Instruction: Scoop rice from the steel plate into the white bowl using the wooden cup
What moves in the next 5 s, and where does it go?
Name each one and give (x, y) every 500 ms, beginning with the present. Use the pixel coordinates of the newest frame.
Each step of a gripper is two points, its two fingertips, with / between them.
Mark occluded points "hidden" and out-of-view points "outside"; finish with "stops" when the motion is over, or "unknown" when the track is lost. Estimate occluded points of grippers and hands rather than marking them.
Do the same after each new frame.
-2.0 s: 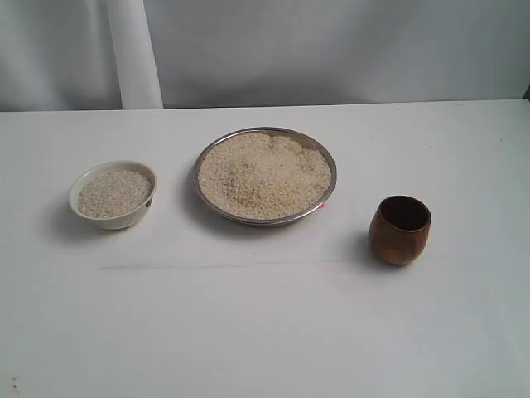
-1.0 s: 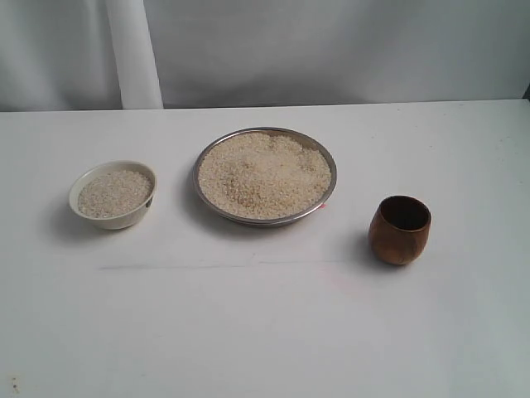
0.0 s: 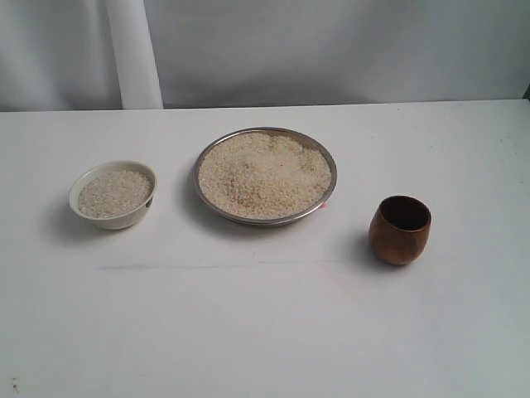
robot's right gripper: outside outside outside outside (503, 134)/(503, 134) (428, 156)/(428, 156) (426, 154)/(426, 154) (434, 137)/(452, 134) (384, 189)/(455, 169) (367, 227)/(433, 202) (367, 242)/(432, 222)

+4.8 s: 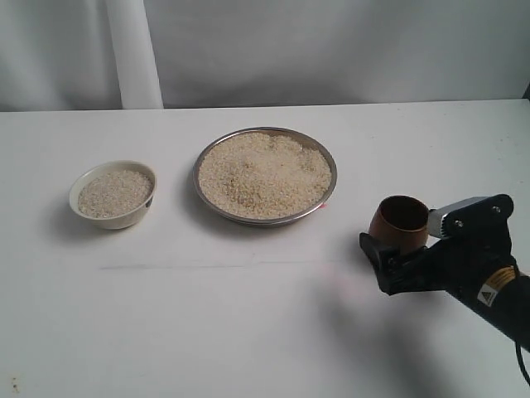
wooden cup: (400, 231) (399, 231) (399, 231) (398, 230) (398, 227) (398, 223) (399, 213) (397, 181) (374, 111) (345, 71) (326, 112)
robot's right gripper: (364, 239)/(427, 217) (362, 237)/(425, 219) (357, 237)/(418, 219) (359, 230)/(420, 212) (354, 227)/(414, 210) (362, 225)/(407, 213) (363, 223)/(407, 212) (366, 199)/(412, 180) (341, 133)/(383, 103) (341, 106)/(362, 57) (334, 153)/(318, 109)

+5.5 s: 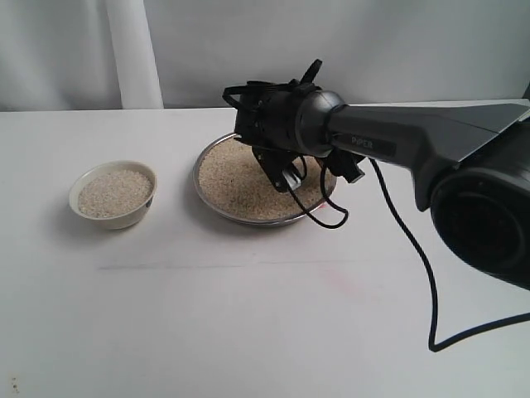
wooden cup: (305, 149) (300, 158) (296, 166) (293, 162) (291, 159) (284, 160) (271, 169) (267, 174) (263, 174) (262, 171) (260, 167)
steel plate of rice: (265, 176) (265, 176) (265, 176) (259, 174) (253, 173) stops
robot's right gripper: (358, 155)/(331, 117) (350, 175)/(323, 139) (340, 180)/(315, 144) (327, 182)/(303, 145) (327, 175)/(300, 140) (314, 170)/(284, 137) (291, 187)/(265, 151) (278, 199)/(266, 157) (265, 204)/(267, 161) (252, 196)/(270, 160) (244, 188)/(268, 156)

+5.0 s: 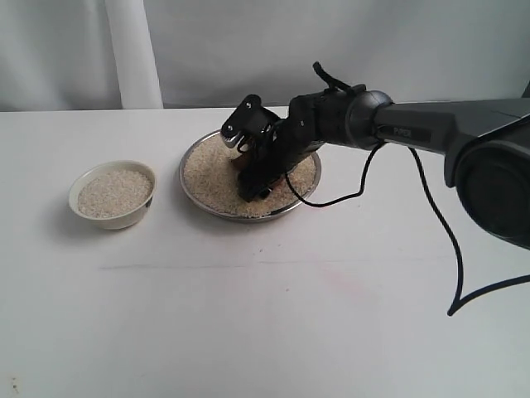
wooden cup: (260, 167) (252, 124) (221, 114) (159, 137) (149, 134) (140, 138) (133, 141) (131, 141) (130, 141) (126, 141) (125, 143)
robot's right gripper: (244, 188)/(268, 156) (232, 137)/(262, 106) (201, 138)/(228, 101) (151, 153)/(168, 108) (149, 147)/(156, 99) (149, 153)/(146, 104) (146, 152)/(136, 102) (150, 148)/(137, 99) (144, 148)/(126, 100) (147, 147)/(125, 101) (144, 141)/(116, 96)

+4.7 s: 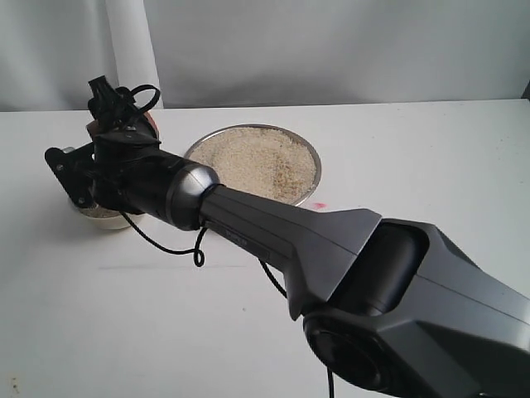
wooden cup: (123, 141) (126, 144) (119, 138) (114, 128) (111, 119) (116, 105) (141, 81) (181, 79) (209, 67) (282, 92) (311, 115)
robot's right gripper: (143, 147)/(118, 101) (146, 143)/(112, 103) (139, 140)/(100, 104) (133, 116)/(88, 82) (134, 115)/(88, 83) (134, 133)/(97, 92) (134, 117)/(157, 67) (160, 126)/(186, 87) (188, 107)/(216, 65) (283, 137)/(296, 90) (330, 147)/(327, 102)

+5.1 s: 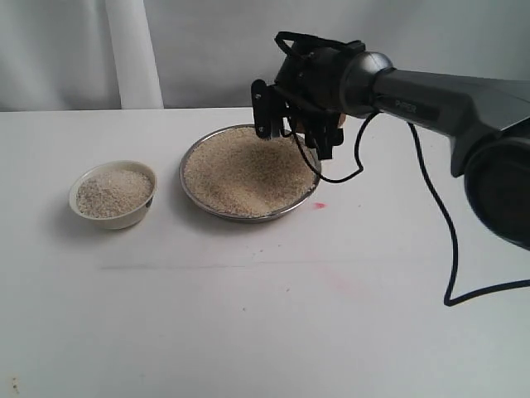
wooden cup: (314, 119) (307, 128) (296, 139) (282, 154) (276, 161) (269, 169) (263, 181) (255, 189) (248, 186) (244, 182) (240, 180)
steel plate of rice: (250, 172) (250, 172) (250, 172) (250, 172) (248, 171) (249, 172) (253, 176) (257, 181) (258, 181) (256, 180) (254, 178)
robot's right gripper: (324, 133)/(320, 88) (324, 135)/(312, 93) (318, 150)/(308, 107) (307, 170)/(290, 130) (301, 174)/(284, 134) (293, 178)/(275, 138) (291, 198)/(271, 158) (276, 211)/(259, 170) (257, 212)/(254, 168) (240, 208)/(247, 166) (227, 204)/(246, 167)

